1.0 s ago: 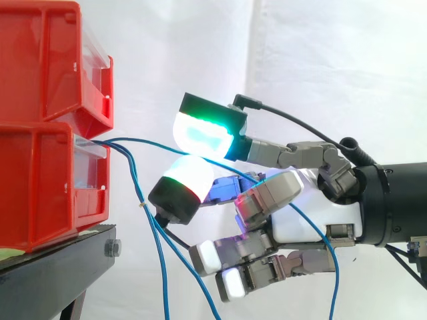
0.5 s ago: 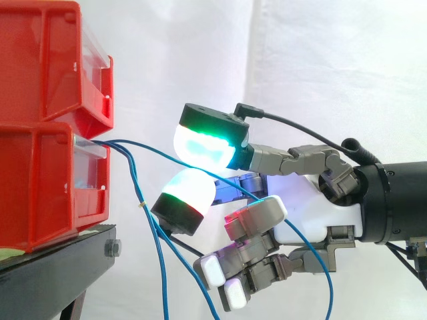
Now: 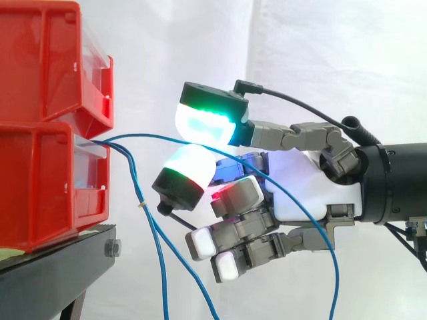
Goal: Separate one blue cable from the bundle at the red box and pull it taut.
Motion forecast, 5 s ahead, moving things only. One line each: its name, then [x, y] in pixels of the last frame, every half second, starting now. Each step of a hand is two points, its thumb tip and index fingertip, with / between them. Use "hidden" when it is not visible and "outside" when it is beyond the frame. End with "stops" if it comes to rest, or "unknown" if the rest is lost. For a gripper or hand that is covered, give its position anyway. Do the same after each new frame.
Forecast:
blue cable: [260, 173] [255, 169] [250, 165] [253, 166] [257, 167] [261, 169] [280, 156] [288, 147] stops
five-fingered robot hand: [194, 140]/[199, 148] [194, 137]/[197, 144] [195, 134]/[195, 140] [201, 138]/[201, 143] [209, 144]/[211, 149] [217, 150]/[220, 155] [250, 143]/[252, 149] [268, 137]/[270, 143] stops

